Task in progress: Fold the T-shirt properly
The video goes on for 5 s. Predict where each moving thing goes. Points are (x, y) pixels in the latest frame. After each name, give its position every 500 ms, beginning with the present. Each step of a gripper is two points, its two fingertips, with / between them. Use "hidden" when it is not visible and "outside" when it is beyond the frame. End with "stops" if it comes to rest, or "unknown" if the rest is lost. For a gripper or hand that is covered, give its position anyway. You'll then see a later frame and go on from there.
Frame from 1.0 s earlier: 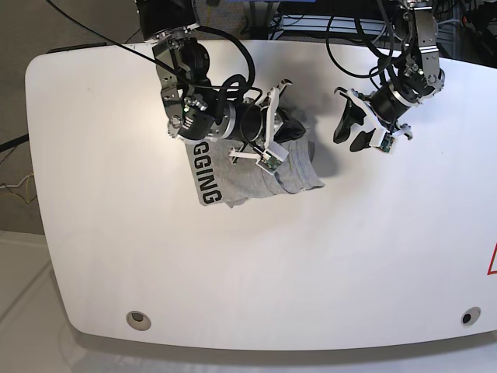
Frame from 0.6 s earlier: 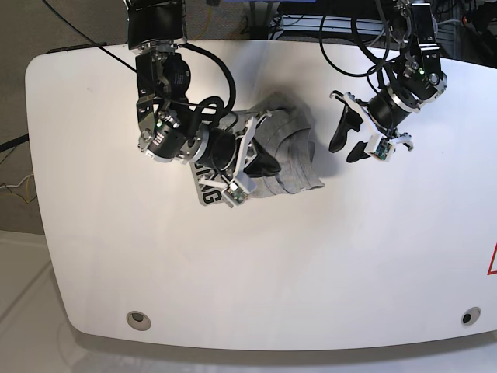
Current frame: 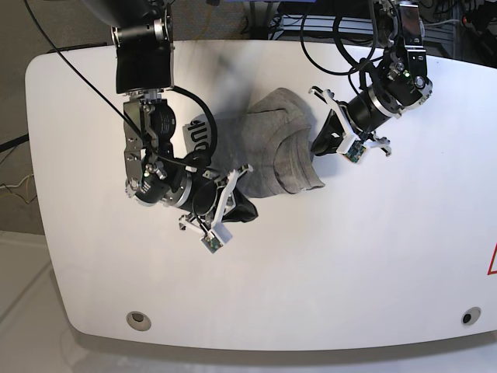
grey T-shirt with black lettering: (253, 154) (253, 154) (253, 154) (251, 158) (254, 167) (257, 170) stops
robot's left gripper: (318, 156)/(318, 156) (276, 137)/(275, 136) (269, 118)/(268, 117) (269, 130)/(269, 130) (288, 163)/(287, 162) (291, 181)/(290, 181) (292, 196)/(292, 195) (299, 201)/(298, 201) (322, 212)/(322, 212) (365, 197)/(364, 197) (393, 149)/(393, 149)
robot's right gripper: (255, 216)/(255, 217) (235, 239)/(235, 239) (224, 220)/(223, 220) (217, 209)/(217, 209) (215, 190)/(215, 190) (206, 161)/(205, 161) (208, 152)/(208, 152) (210, 142)/(210, 142) (189, 132)/(189, 132) (178, 108)/(178, 109) (202, 103)/(202, 103)

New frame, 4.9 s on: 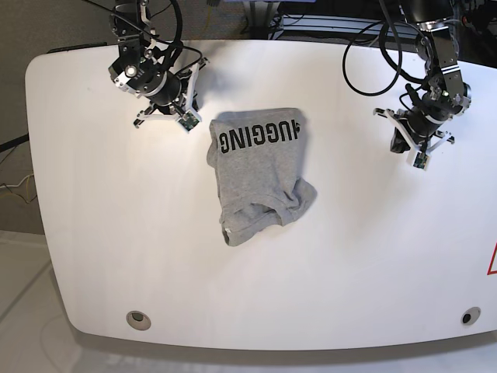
grey T-shirt with black lettering: (259, 173) (259, 174) (263, 182) (267, 192) (270, 201) stops
robot's left gripper: (391, 157)/(390, 157) (403, 139)/(402, 139) (402, 138)/(402, 138) (400, 136)/(400, 136) (400, 137)/(400, 136) (403, 137)/(402, 136) (458, 144)/(458, 143) (479, 127)/(478, 127) outside (490, 29)/(490, 29) outside
robot's right gripper: (195, 105)/(195, 105) (219, 101)/(219, 101) (235, 107)/(235, 107) (250, 132)/(250, 132) (259, 146)/(259, 146) (248, 149)/(248, 149) (146, 169)/(146, 169) (52, 117)/(52, 117) (7, 45)/(7, 45) outside outside

